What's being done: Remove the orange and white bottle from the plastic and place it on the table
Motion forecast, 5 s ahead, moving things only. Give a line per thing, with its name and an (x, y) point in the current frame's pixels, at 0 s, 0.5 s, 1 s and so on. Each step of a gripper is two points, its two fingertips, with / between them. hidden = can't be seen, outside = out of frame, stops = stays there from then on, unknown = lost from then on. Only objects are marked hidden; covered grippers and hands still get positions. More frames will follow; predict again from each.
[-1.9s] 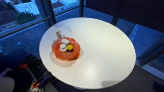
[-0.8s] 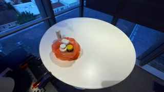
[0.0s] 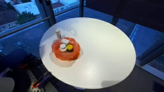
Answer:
gripper: (48, 6)/(42, 4) (51, 8)/(45, 5) (54, 10)/(49, 7) (60, 20)/(56, 16) (62, 34)/(58, 29) (61, 42)/(58, 35) (61, 44)/(58, 37) (62, 45)/(59, 38) (62, 50)/(59, 42) (65, 51)/(60, 44) (67, 51)/(61, 45)

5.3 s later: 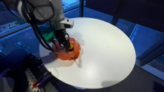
orange and white bottle: (64, 49) (65, 50) (66, 46) (66, 36) (67, 29) (67, 28) (67, 31) (67, 34) (68, 35) (71, 35) (70, 34)
gripper: (67, 51)/(61, 45) (66, 49)/(62, 46) (66, 44)/(63, 41) (65, 33)/(63, 31) (67, 25)/(65, 23) (67, 25)/(65, 23) (66, 28)/(65, 26) (67, 31)/(65, 29) (68, 32)/(65, 28) (67, 26)/(63, 21) (62, 20)/(59, 15)

